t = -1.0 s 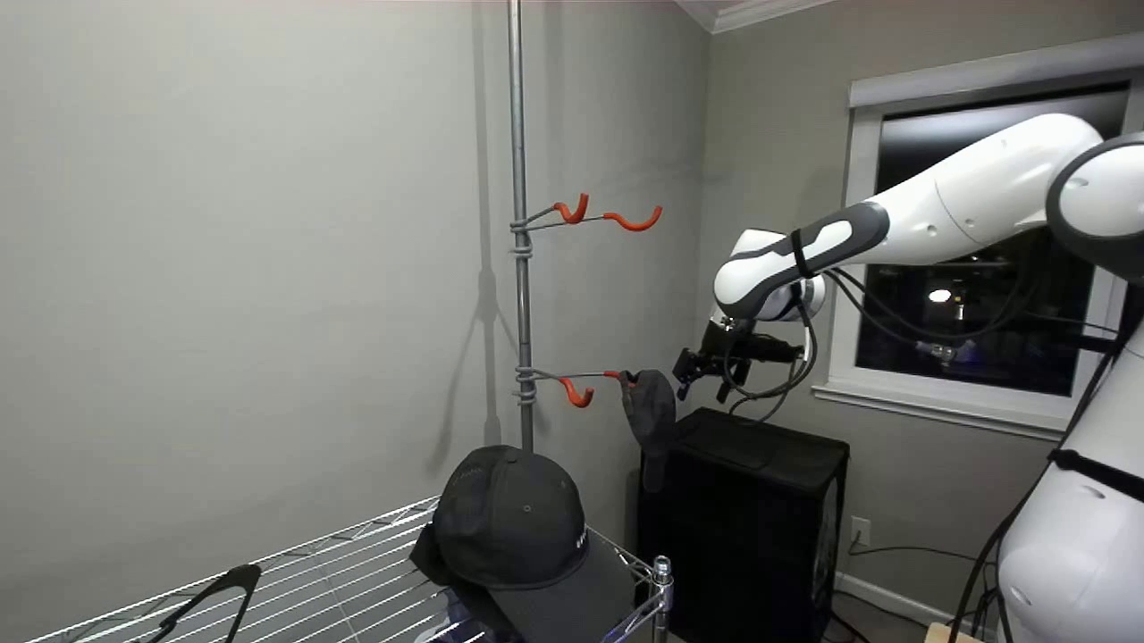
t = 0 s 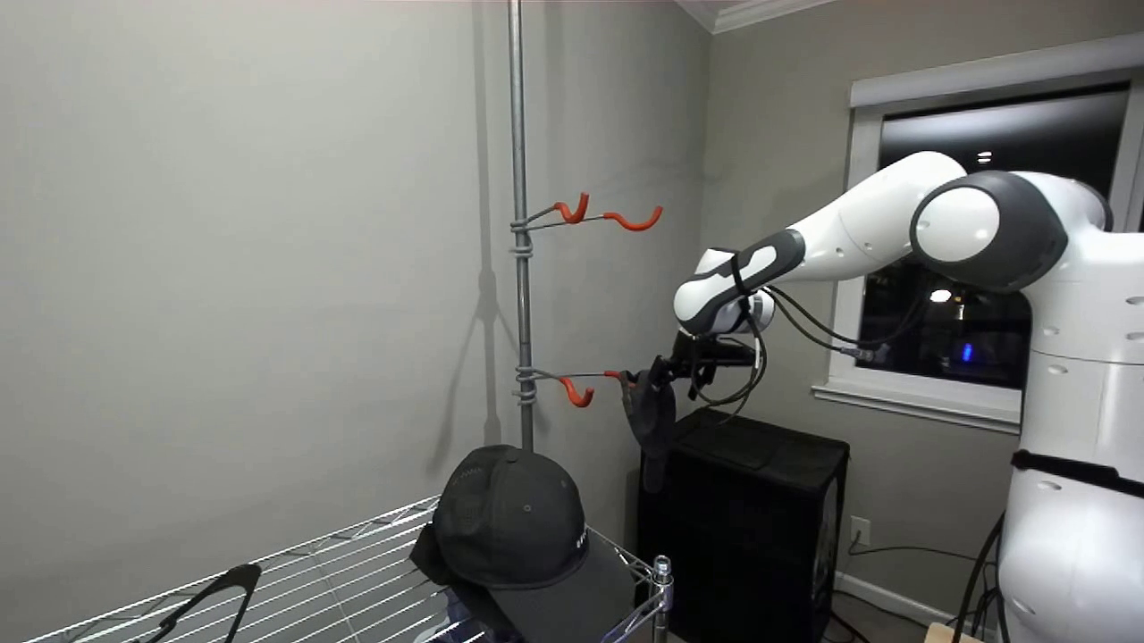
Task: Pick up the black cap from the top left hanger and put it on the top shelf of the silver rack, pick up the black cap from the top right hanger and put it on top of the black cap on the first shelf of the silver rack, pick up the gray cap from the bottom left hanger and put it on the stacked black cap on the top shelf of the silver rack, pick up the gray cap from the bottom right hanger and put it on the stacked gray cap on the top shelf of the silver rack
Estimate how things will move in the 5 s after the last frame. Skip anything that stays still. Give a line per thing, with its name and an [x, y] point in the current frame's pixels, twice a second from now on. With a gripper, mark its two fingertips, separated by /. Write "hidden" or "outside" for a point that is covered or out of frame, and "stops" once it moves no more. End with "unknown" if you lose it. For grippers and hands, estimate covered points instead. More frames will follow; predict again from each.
gray cap: [651, 418] [651, 418] [649, 418] [648, 413] [665, 391] [684, 364] [677, 363] [666, 382] [602, 427] [558, 458] [542, 480]
gripper: [691, 399]/[658, 399] [676, 396]/[651, 397] [664, 398]/[655, 398] [660, 389]/[660, 389] [676, 364]/[675, 364] [698, 329]/[697, 329] [692, 317]/[691, 317] [683, 324]/[682, 324] [616, 363]/[615, 363] [558, 392]/[557, 393] [517, 399]/[516, 399]

